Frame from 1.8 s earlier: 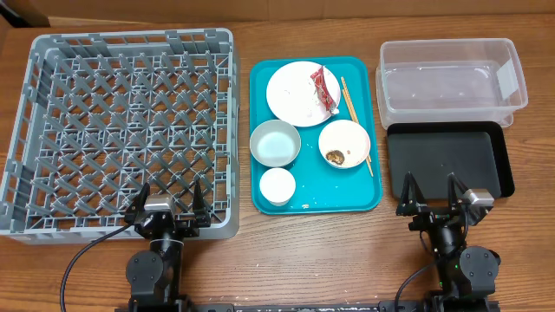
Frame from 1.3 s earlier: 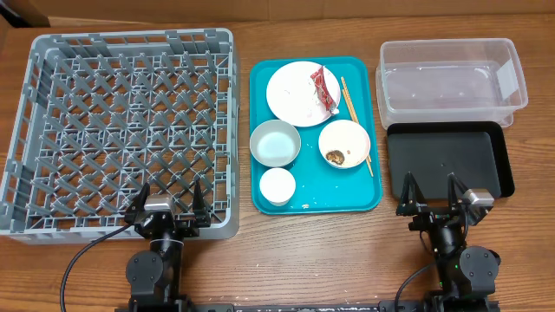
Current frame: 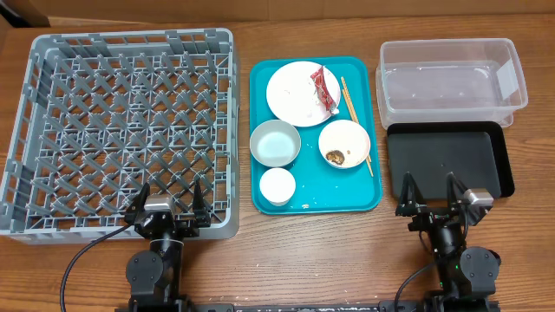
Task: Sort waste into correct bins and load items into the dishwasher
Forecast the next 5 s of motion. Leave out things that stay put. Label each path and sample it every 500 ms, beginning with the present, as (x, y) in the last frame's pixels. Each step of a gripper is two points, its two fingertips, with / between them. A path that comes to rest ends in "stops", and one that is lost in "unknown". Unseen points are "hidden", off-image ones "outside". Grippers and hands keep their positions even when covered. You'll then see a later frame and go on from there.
crumpled white napkin: (305, 94) (305, 94) (305, 94) (305, 94) (305, 94) (305, 94) (305, 94) (305, 94) (306, 93) (312, 90) (315, 84)
robot's right gripper: (406, 174)/(447, 174) (398, 176)/(439, 167) (398, 176)/(439, 166) (405, 176)/(450, 162) (415, 175)/(469, 157) (410, 135)/(464, 114) (368, 61)/(413, 47) (308, 70)/(346, 53) (307, 88)/(338, 79) (310, 93)/(338, 89) (319, 95)/(320, 95)

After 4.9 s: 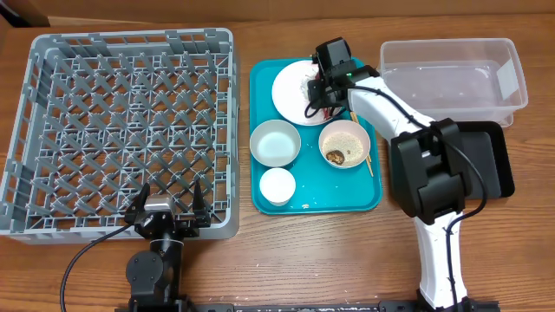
red wrapper: (324, 90) (365, 58) (413, 67) (422, 88) (409, 90) hidden hidden hidden hidden hidden hidden
crumpled white napkin: (314, 88) (358, 43) (408, 59) (432, 89) (446, 91) hidden hidden hidden (446, 91) stops
robot's right gripper: (320, 94)/(321, 94) (375, 40)/(375, 40) (447, 70)/(448, 70) (431, 66)/(459, 85) (400, 61)/(434, 76) (340, 91)/(375, 97) (341, 100)/(378, 105) (335, 118)/(371, 121) (322, 124)/(358, 125) (320, 120)/(356, 121) (316, 108)/(345, 110)

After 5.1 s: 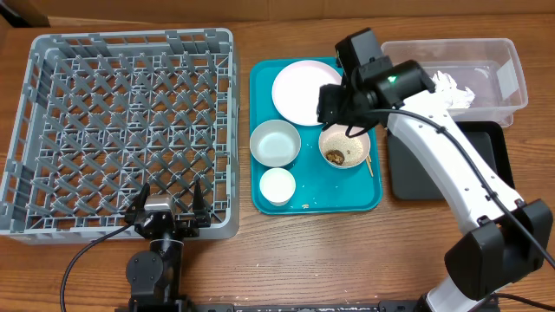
pale pink bowl: (344, 144) (344, 144) (344, 144) (338, 146) (334, 146) (334, 147) (334, 147) (337, 150) (383, 121) (423, 132) (427, 141)
brown food scrap: (335, 157) (335, 157) (335, 157) (329, 160) (326, 161) hidden hidden hidden (373, 133) (425, 138) (435, 155)
white rice: (343, 148) (343, 148) (343, 148) (338, 150) (334, 151) hidden hidden (337, 154) (383, 127) (431, 139) (431, 154)
robot's right gripper: (320, 112)/(345, 115) (325, 123)/(347, 128) (321, 142)/(335, 142) (318, 150)/(328, 149) (318, 144)/(332, 141) (308, 159)/(323, 154) (311, 164)/(321, 160) (316, 157)/(317, 157) (360, 115)/(360, 115) (410, 121)/(410, 121) (423, 134)/(423, 135)

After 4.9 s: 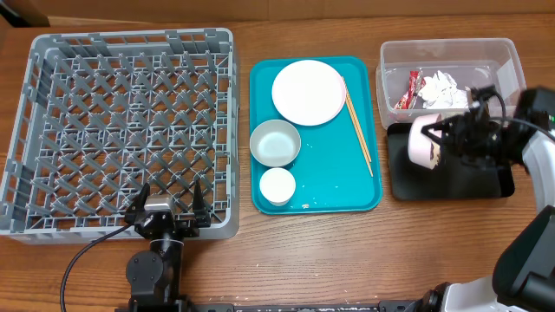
pale pink bowl: (425, 140) (434, 144) (441, 144) (432, 142) (364, 135) (340, 161) (334, 164) stops
brown food scrap: (433, 152) (441, 165) (449, 169) (455, 169) hidden (455, 169) (455, 169) hidden (455, 169) (455, 169) hidden
white rice: (433, 149) (428, 166) (430, 170) stops
white cup: (277, 186) (277, 186) (277, 186) (277, 186) (277, 186) (277, 186) (277, 186) (277, 186) (280, 188) (285, 182) (287, 151)
robot's left gripper: (148, 186)/(195, 183) (148, 186)/(195, 183) (148, 186)/(195, 183) (148, 186)/(195, 183) (148, 186)/(195, 183) (148, 186)/(195, 183) (148, 186)/(195, 183) (148, 186)/(195, 183) (148, 186)/(195, 183) (146, 185)/(191, 178) (186, 144)/(220, 135)
robot's right gripper: (422, 132)/(422, 132) (437, 137)/(437, 137) (457, 137)/(457, 137) (460, 126)/(460, 127) (354, 131)/(354, 131) (317, 164)/(317, 164) (312, 165)/(327, 162) (292, 158)/(317, 156) (291, 188)/(300, 188) (304, 177)/(305, 177) (321, 124)/(322, 124)

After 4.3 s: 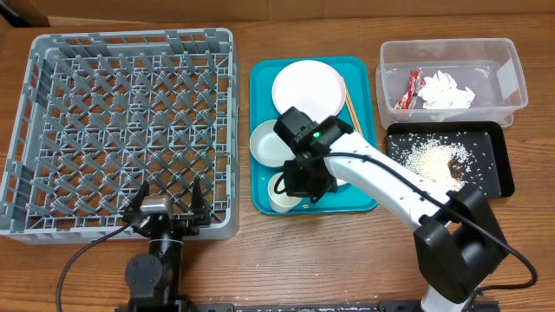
white cup: (284, 192) (286, 161) (288, 130) (284, 113) (264, 129) (264, 134) (264, 129) (258, 124) (215, 87) (158, 65) (141, 63)
robot's left gripper: (147, 184)/(194, 180) (152, 175)/(192, 165) (249, 131)/(256, 110) (267, 145)/(264, 111) (267, 144)/(264, 108) (268, 143)/(266, 111) (268, 140)/(266, 113) (269, 136)/(267, 115) (237, 91)/(234, 83) (144, 66)/(137, 55) (98, 42)/(83, 19)
robot's right gripper: (302, 193)/(303, 193) (329, 125)/(330, 125) (316, 124)/(316, 124) (302, 121)/(302, 121) (282, 134)/(282, 135) (282, 137)/(282, 137) (280, 134)/(280, 134) (282, 130)/(285, 132) (320, 100)/(324, 108) (328, 97)/(334, 107) (328, 97)/(335, 107)

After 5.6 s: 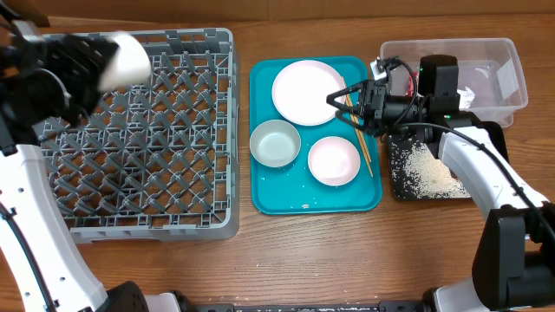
white cup: (121, 61) (147, 107) (172, 154) (198, 201) (206, 204) stops
grey bowl: (275, 143) (275, 143) (275, 143) (275, 143) (275, 143) (275, 143) (275, 143) (275, 143) (275, 143) (279, 147) (284, 151)
robot's left gripper: (109, 82)/(118, 55) (146, 145)/(172, 125) (192, 199)/(220, 187) (180, 200)/(206, 186) (189, 205)/(212, 190) (184, 211)/(216, 191) (214, 97)/(261, 95) (252, 100)/(284, 114) (259, 123)/(278, 133) (266, 129)/(271, 131) (263, 140)/(263, 140)
robot's right gripper: (328, 102)/(337, 114) (365, 112)/(402, 128) (387, 115)/(431, 128) stops

